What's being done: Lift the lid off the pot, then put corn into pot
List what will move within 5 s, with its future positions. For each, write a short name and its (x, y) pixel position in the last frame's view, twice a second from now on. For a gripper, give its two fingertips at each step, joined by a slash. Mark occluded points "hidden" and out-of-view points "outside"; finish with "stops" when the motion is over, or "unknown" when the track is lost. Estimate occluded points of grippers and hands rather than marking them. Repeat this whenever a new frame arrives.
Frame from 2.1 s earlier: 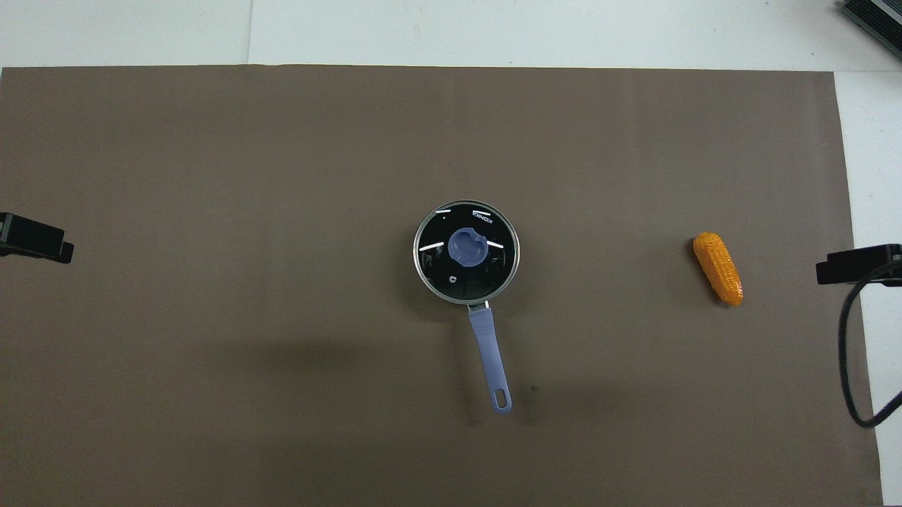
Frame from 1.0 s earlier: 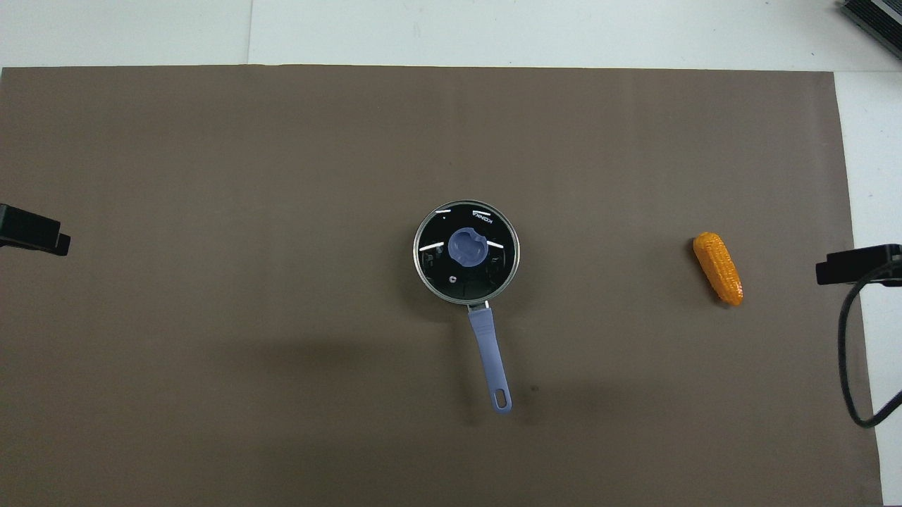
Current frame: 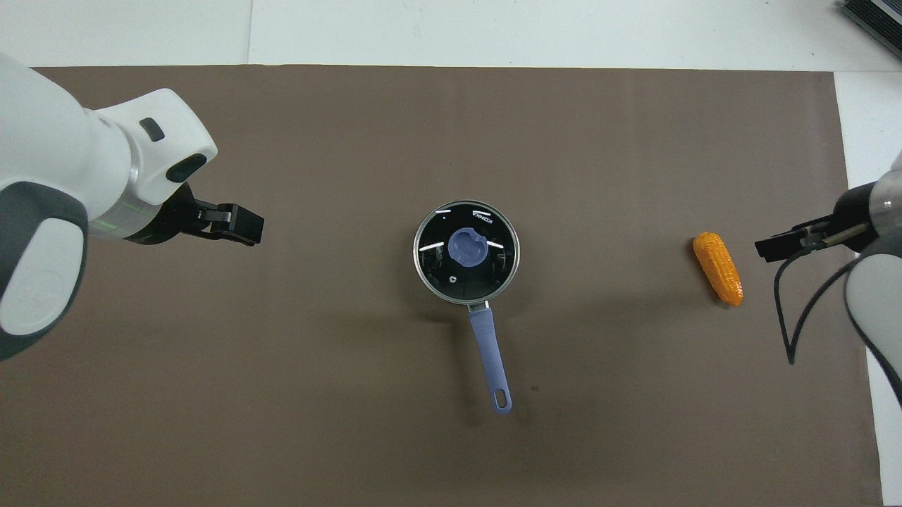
glass lid with blue knob: (467, 252) (467, 252) (467, 252) (467, 252) (467, 252) (467, 252) (466, 247) (455, 225) (433, 220) (267, 197) (199, 216)
yellow corn cob: (717, 268) (717, 268) (717, 268) (717, 268) (722, 266) (730, 256) (758, 239) (790, 237) (767, 237) (527, 242) (471, 246)
robot's left gripper: (250, 235)/(177, 227) (339, 233)/(270, 230) (420, 243)/(360, 246) (476, 243)/(419, 248) (496, 247)/(443, 249) (491, 251)/(439, 251) (480, 251)/(450, 251) (460, 226)/(428, 228) (371, 191)/(339, 197) (278, 188)/(246, 195) (213, 212)/(183, 216)
robot's right gripper: (821, 224)/(761, 247) (749, 206)/(706, 234) (745, 233)/(706, 260) (739, 238)/(703, 263) (725, 247)/(710, 257) (745, 225)/(729, 236) (761, 221)/(743, 231) (784, 218)/(763, 228) (649, 230)/(625, 235) (530, 231)/(507, 231) (475, 226)/(454, 226)

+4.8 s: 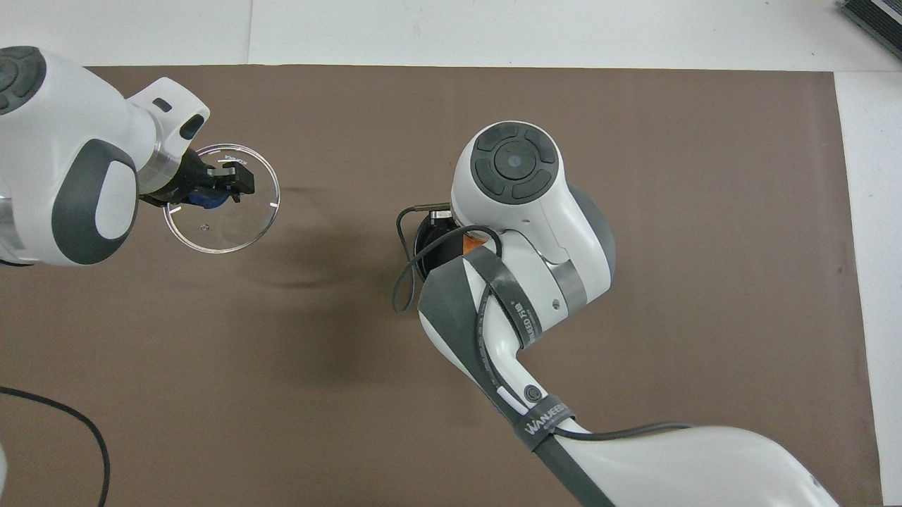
glass lid with blue knob: (221, 199) (174, 236) (176, 273) stops
robot's left gripper: (240, 194)/(208, 199) (182, 236)/(153, 239) (187, 274)/(161, 274) (188, 269)/(139, 269) (179, 235)/(126, 236) (188, 220)/(128, 220) (143, 229)/(75, 229) (91, 257)/(12, 255) (73, 254)/outside stops
robot's right gripper: (489, 226)/(467, 226) (474, 228)/(453, 229) (474, 235)/(454, 235) (476, 239)/(456, 240) (473, 245)/(451, 246) (492, 238)/(441, 240) (562, 190)/(504, 188) (661, 214)/(596, 220) (776, 248)/(711, 254) (864, 265)/(797, 266) outside/(859, 242)

